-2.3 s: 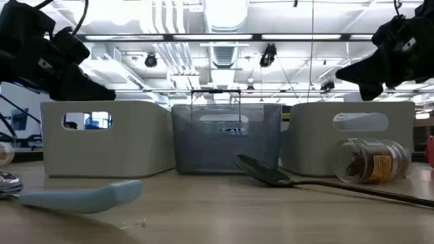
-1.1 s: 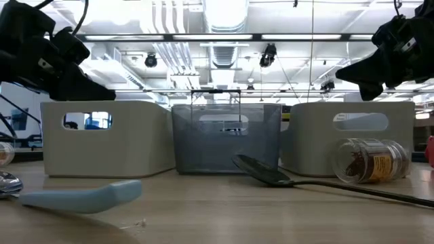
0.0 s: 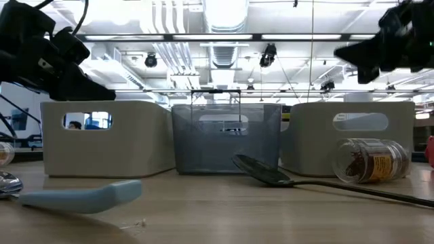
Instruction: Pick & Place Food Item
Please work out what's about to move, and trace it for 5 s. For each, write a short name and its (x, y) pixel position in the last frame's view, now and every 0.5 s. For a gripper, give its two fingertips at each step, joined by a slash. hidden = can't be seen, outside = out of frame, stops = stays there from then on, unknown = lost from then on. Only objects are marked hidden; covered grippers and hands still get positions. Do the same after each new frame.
robot's left gripper: (114, 98)/(114, 98) (114, 98)/(114, 98) (124, 76)/(124, 75) (126, 24)/(126, 23) outside (136, 13)/(136, 12) (133, 13)/(133, 13) (130, 21)/(130, 21) stops
robot's right gripper: (333, 52)/(333, 53) (335, 32)/(335, 34) (332, 21)/(332, 23) (313, 1)/(313, 2) outside (296, 3)/(296, 4) (279, 34)/(281, 40) (278, 87)/(286, 88) (278, 110)/(287, 111) (282, 122)/(290, 121) (288, 121)/(297, 120)

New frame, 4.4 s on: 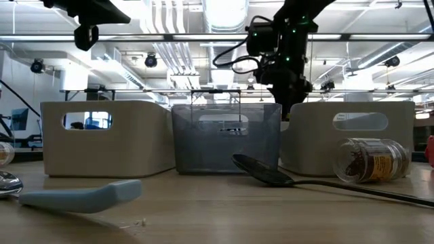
can with yellow lid: (292, 136) (292, 136) (292, 136) (294, 128) (305, 90) (313, 79) (326, 106) (331, 126) (332, 134) stops
robot's left gripper: (130, 22)/(130, 21) (129, 23)/(129, 22) (129, 23)/(129, 22) (129, 23)/(129, 22) (129, 23)/(129, 22) (129, 23)/(129, 22) (129, 23)/(129, 23) (127, 28)/(127, 27) (127, 28)/(127, 28) (127, 28)/(127, 28) (130, 35)/(130, 35)
robot's right gripper: (281, 120)/(289, 120) (286, 119)/(295, 119) (290, 123)/(297, 122) (293, 119)/(301, 118) (302, 70)/(307, 74) (319, 50)/(314, 56) (334, 84)/(328, 87) (335, 114)/(329, 114) (335, 111)/(327, 112) (300, 57)/(303, 63) (320, 99)/(331, 100)

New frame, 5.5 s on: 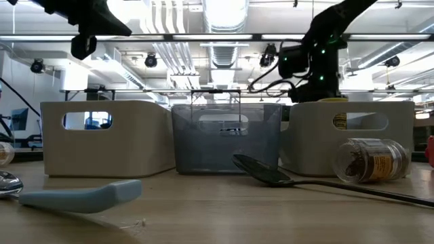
pink-handled spoon: hidden hidden hidden hidden hidden hidden hidden (285, 54) (256, 51) (227, 40) (198, 23)
robot's left gripper: (130, 35)/(131, 34) (130, 34)/(130, 34) (130, 34)/(130, 34) (130, 34)/(130, 33) (130, 34)/(130, 33) (130, 33)/(130, 33) (133, 38)/(133, 37) (158, 38)/(158, 37) (172, 36)/(173, 35) (174, 37)/(180, 11) (178, 29)/outside
robot's right gripper: (323, 137)/(328, 135) (328, 151)/(331, 148) (326, 155)/(331, 152) (330, 157)/(336, 157) (339, 166)/(344, 165) (338, 159)/(338, 159) (321, 116)/(321, 116) (279, 50)/(279, 50) (250, 51)/(250, 51) (211, 32)/(211, 32) (186, 19)/(186, 19)

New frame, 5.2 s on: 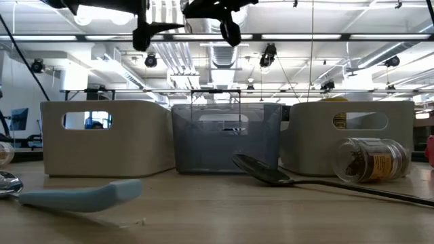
pink-handled spoon: (186, 16) (186, 16) (186, 10) (164, 23) (149, 34) hidden hidden hidden hidden hidden hidden
robot's left gripper: (186, 26)/outside (193, 18)/(194, 4) (193, 10)/(193, 9) (183, 19)/(183, 19) (146, 64)/(146, 64) (127, 95)/(127, 95) (138, 109)/(138, 109) (130, 141)/(130, 141) (125, 156)/(125, 156) (121, 159)/(124, 158) (120, 159)/(135, 153)
robot's right gripper: (183, 14)/(183, 14) (184, 14)/(184, 14) (183, 9)/(183, 9) outside/(189, 21) (224, 9)/(233, 30) outside/(257, 13) (257, 3)/(265, 20) (263, 7)/(270, 23) stops

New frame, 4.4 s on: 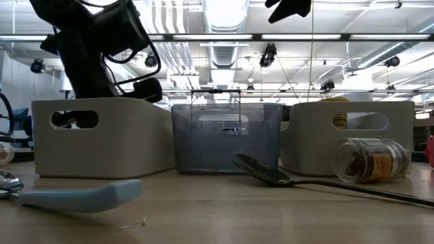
white plastic bin: (104, 138) (109, 139) (114, 139) stops
robot's left gripper: (122, 159)/(123, 159) (120, 160)/(132, 154) (124, 155)/(150, 141) (125, 135)/(152, 118) (129, 79)/(144, 60) (89, 104)/(99, 98) (92, 139)/(105, 135) (100, 153)/(112, 147) (101, 156)/(113, 150) (98, 156)/(109, 151) (101, 154)/(105, 153)
robot's right gripper: (267, 7)/(270, 22) (267, 7)/(270, 22) (268, 9)/(271, 23) (273, 18)/(277, 30) (279, 22)/(284, 32) (276, 23)/(285, 34) (275, 22)/(286, 35) stops

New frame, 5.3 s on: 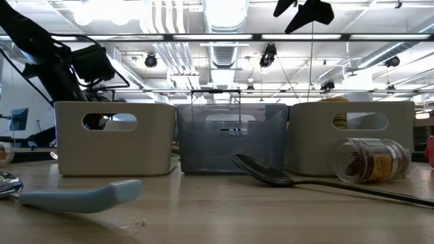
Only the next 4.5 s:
snack bag with green edge: hidden (144, 129) (154, 104) (171, 78) (190, 56) (218, 59) (228, 83) (227, 89) (229, 102) (231, 110)
robot's left gripper: (104, 155)/(104, 155) (139, 112)/(139, 112) (154, 78)/(154, 78) (172, 38)/(172, 38) (189, 22)/(189, 22) (214, 22)/(214, 22) (222, 44)/(222, 44) (224, 53)/(224, 53) (223, 63)/(223, 63) (226, 72)/(226, 72)
robot's right gripper: (275, 17)/(286, 32) (275, 17)/(286, 32) (276, 17)/(286, 32) (275, 17)/(286, 32) (274, 17)/(285, 32) (276, 8)/(286, 25) (279, 2)/(288, 20) stops

